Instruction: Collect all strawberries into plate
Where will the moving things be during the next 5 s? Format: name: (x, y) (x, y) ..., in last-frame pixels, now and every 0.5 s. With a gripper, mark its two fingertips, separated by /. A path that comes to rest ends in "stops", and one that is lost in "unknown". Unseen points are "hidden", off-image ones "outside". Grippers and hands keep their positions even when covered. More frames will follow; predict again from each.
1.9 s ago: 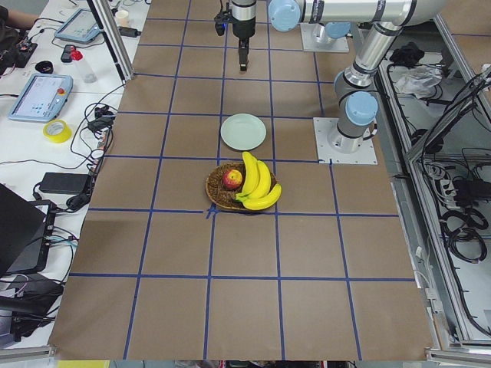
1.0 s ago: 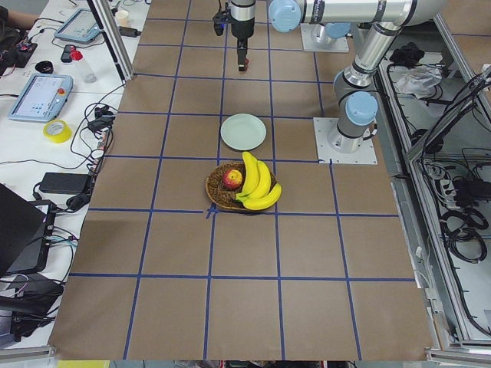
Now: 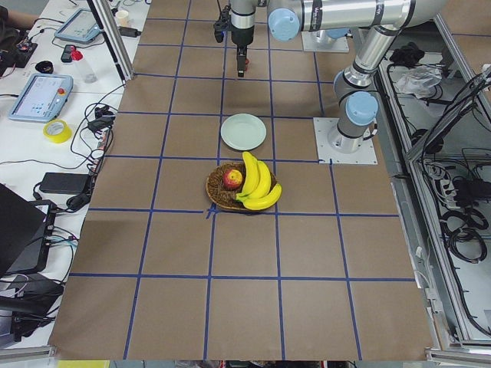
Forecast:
robot's right gripper: (240, 49)/(242, 39) (239, 53)/(241, 43) (240, 54)/(241, 47) (239, 52)/(239, 48) (232, 54)/(233, 50) (234, 74)/(236, 71) (237, 88)/(240, 84) (236, 85)/(242, 74) (236, 70)/(241, 58) (240, 73)/(245, 62) (240, 75)/(244, 64)

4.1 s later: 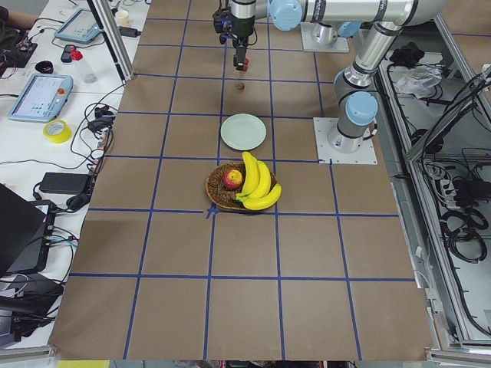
red strawberry: (243, 68) (243, 68) (243, 68) (243, 68) (243, 70) (244, 77) (244, 84) (244, 89) (245, 92) stops
robot's right gripper: (239, 70)/(244, 58) (240, 74)/(245, 63) (240, 75)/(244, 65) (242, 75)/(245, 68) (241, 73)/(243, 69) (238, 75)/(240, 72) (241, 86)/(245, 83) (242, 94)/(246, 91) (239, 94)/(249, 88) (239, 82)/(248, 72) (242, 68)/(248, 57)

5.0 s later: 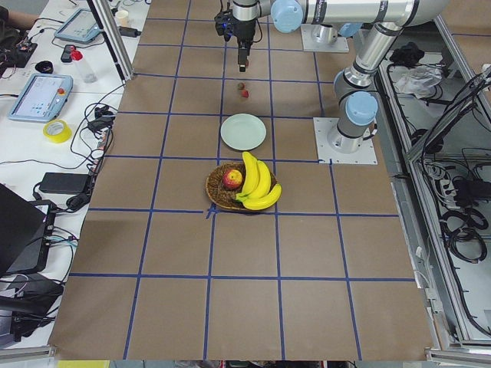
red strawberry: (245, 62) hidden hidden hidden hidden hidden (235, 90) (239, 95) (242, 98) stops
robot's right gripper: (242, 68)/(248, 57) (246, 67)/(249, 56) (246, 68)/(248, 61) (244, 65)/(246, 61) (238, 67)/(241, 63) (236, 78)/(240, 75) (233, 94)/(238, 92) (240, 101)/(245, 99) (238, 102)/(249, 97) (237, 88)/(249, 79) (233, 46)/(241, 35)

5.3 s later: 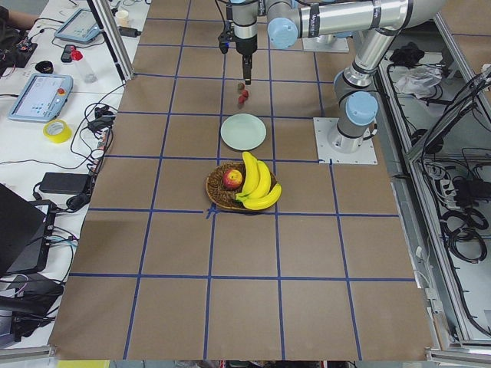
robot's left gripper: (248, 85)/(249, 70) (253, 92)/(247, 78) (250, 94)/(240, 81) (246, 98)/(235, 87) (248, 99)/(236, 89) (247, 102)/(235, 93) (247, 104)/(237, 97) (243, 103)/(238, 99) (235, 109)/(231, 106) (238, 124)/(235, 119) (240, 132)/(238, 127)
robot's right gripper: (233, 27)/(238, 15) (237, 4)/outside outside outside outside outside outside outside outside outside outside

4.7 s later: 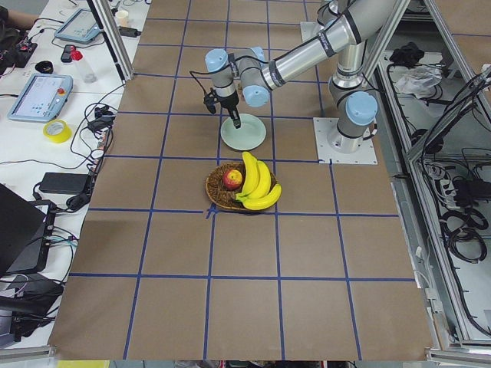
red strawberry: hidden hidden hidden hidden hidden hidden hidden (245, 94) (245, 94) (243, 94) (234, 98)
robot's left gripper: (239, 128)/(236, 123) (240, 133)/(238, 129) (240, 134)/(235, 121) (241, 119)/(234, 107) (243, 105)/(234, 94) (248, 100)/(239, 89) (251, 99)/(242, 87) (252, 100)/(243, 88) (252, 101)/(243, 91) (248, 96)/(244, 91) (236, 99)/(233, 95)

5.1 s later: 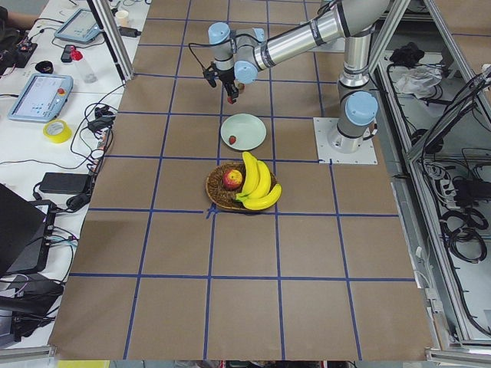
dark red strawberry: (241, 86) hidden hidden hidden (241, 86) (241, 86) (241, 86) (241, 86) (241, 86) (240, 97) (238, 109)
red strawberry: (231, 100) (235, 115) (235, 122) (233, 123) stops
robot's left gripper: (235, 102)/(231, 98) (238, 121)/(236, 116) (241, 126)/(237, 116) (239, 115)/(232, 102) (235, 97)/(226, 83) (238, 88)/(228, 75) (244, 92)/(234, 80) (243, 90)/(237, 83) (241, 89)/(237, 85) (231, 88)/(228, 84) (230, 100)/(227, 96)

